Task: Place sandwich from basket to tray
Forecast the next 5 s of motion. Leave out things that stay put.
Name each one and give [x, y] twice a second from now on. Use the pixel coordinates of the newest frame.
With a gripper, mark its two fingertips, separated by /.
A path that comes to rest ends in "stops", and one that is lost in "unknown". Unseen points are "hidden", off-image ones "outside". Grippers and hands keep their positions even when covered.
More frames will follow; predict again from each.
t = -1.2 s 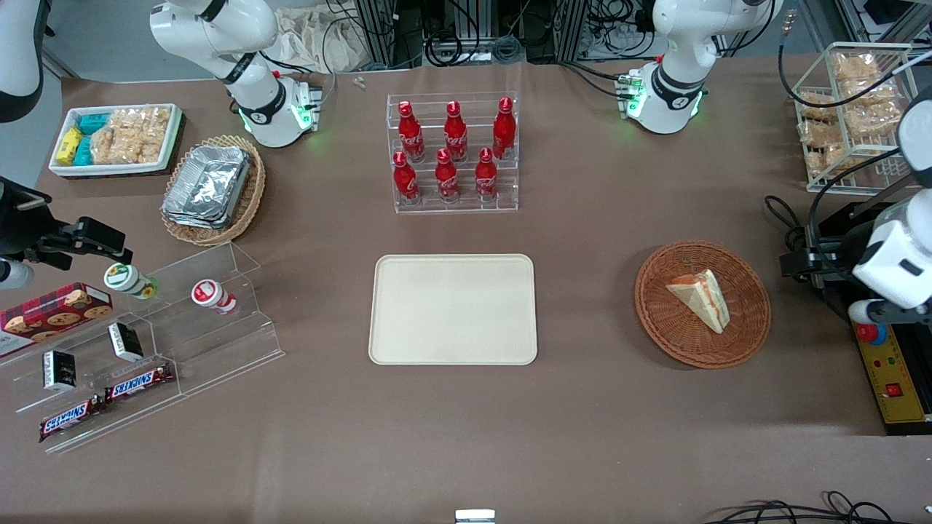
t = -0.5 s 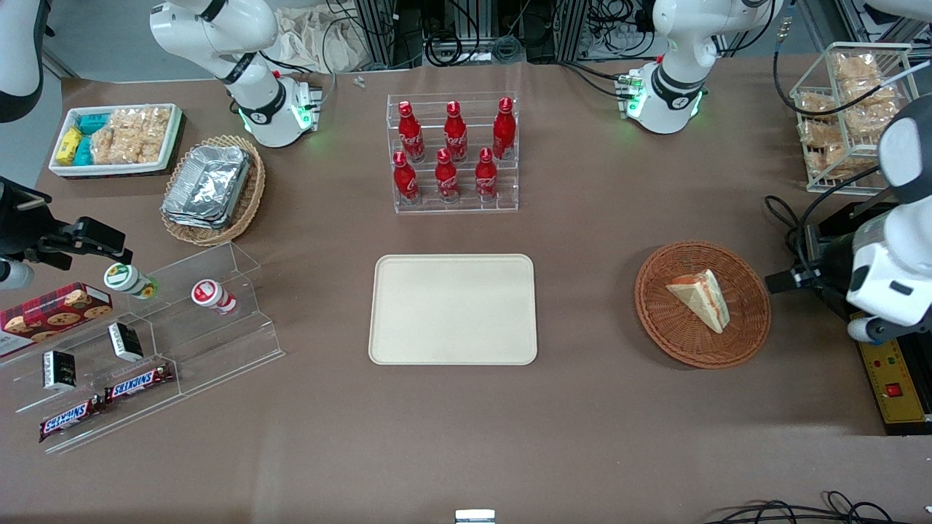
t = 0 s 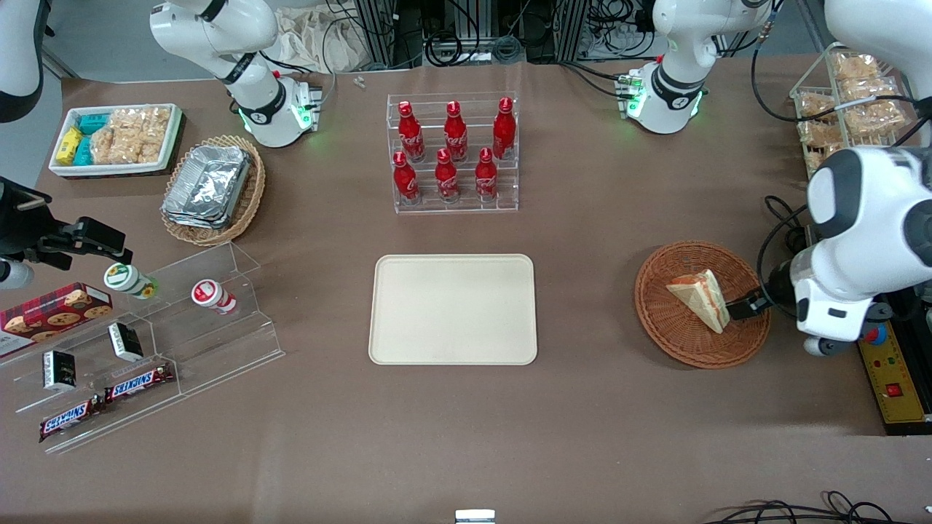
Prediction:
triangular sandwich: [700, 300] [700, 300] [700, 300] [700, 300] [700, 300] [705, 302] [728, 298] [710, 287] hidden hidden hidden
gripper: [735, 316]/[773, 291] [715, 323]/[741, 292] [702, 320]/[725, 289] [695, 312]/[718, 281] [690, 314]/[713, 285] [698, 311]/[707, 300] [732, 300]/[739, 293] [713, 280]/[723, 274] [605, 302]/[614, 299] [530, 311]/[539, 310] [509, 308]/[517, 307]

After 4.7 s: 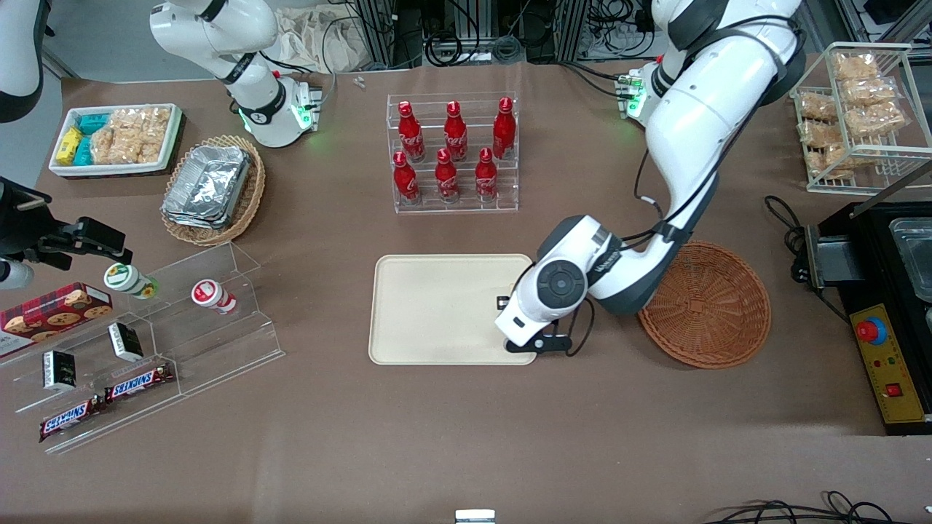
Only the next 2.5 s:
gripper: [519, 310]/[527, 310] [507, 309]/[518, 308] [498, 321]/[535, 317] [585, 324]/[632, 308] [673, 306]/[722, 288] [761, 267]/[816, 257]

